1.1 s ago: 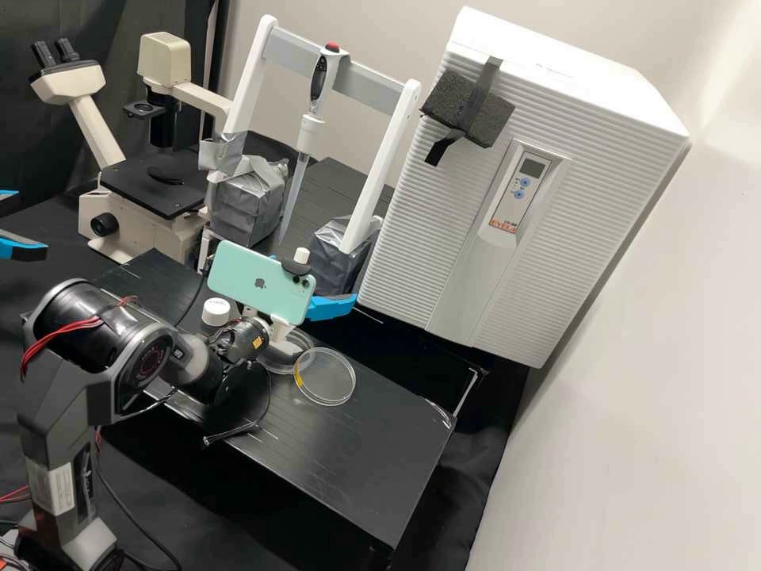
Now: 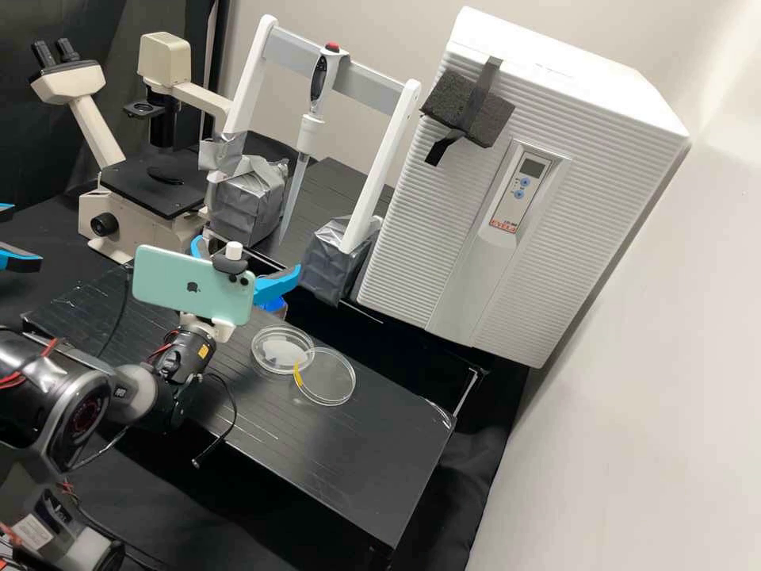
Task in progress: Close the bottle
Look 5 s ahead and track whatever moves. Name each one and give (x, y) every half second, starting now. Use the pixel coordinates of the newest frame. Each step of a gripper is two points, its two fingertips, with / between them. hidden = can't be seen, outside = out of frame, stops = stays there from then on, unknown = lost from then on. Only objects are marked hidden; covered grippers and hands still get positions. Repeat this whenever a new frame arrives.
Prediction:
robot's right gripper: (297, 272)/(197, 241) (248, 296)/(142, 272) (254, 307)/(151, 281) (262, 314)/(160, 286) (223, 301)/(199, 294) (223, 301)/(199, 294) (226, 301)/(201, 294) (225, 301)/(201, 294) (233, 274)/(208, 267) (264, 253)/(241, 245) (266, 263)/(244, 256)

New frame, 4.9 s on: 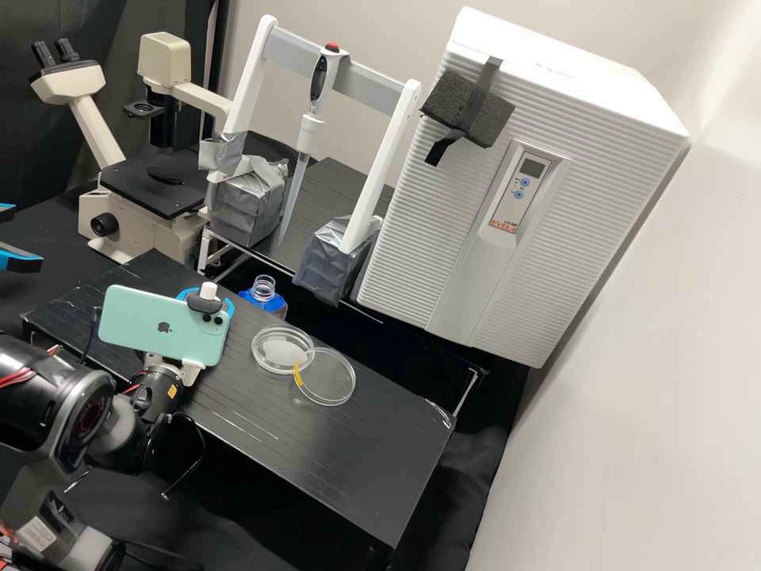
white bottle cap: (214, 309) (215, 308) (232, 283) (250, 258) (254, 270) (255, 271) (264, 276) stops
robot's left gripper: (32, 261)/(4, 212) (32, 261)/(4, 212) (33, 258)/(3, 210) (33, 256)/(3, 208) (35, 253)/(3, 206) (35, 254)/(3, 206) (35, 254)/(3, 206) (34, 254)/(3, 204) (35, 251)/(2, 203) (34, 231)/outside (33, 223)/outside
robot's right gripper: (225, 301)/(201, 294) (230, 282)/(205, 275) (263, 251)/(240, 243) (266, 263)/(244, 256) (275, 270)/(254, 263) (276, 273)/(254, 266) (280, 270)/(258, 262) (309, 291)/(219, 259) (305, 294)/(216, 261) (299, 278)/(204, 247) (299, 272)/(203, 240)

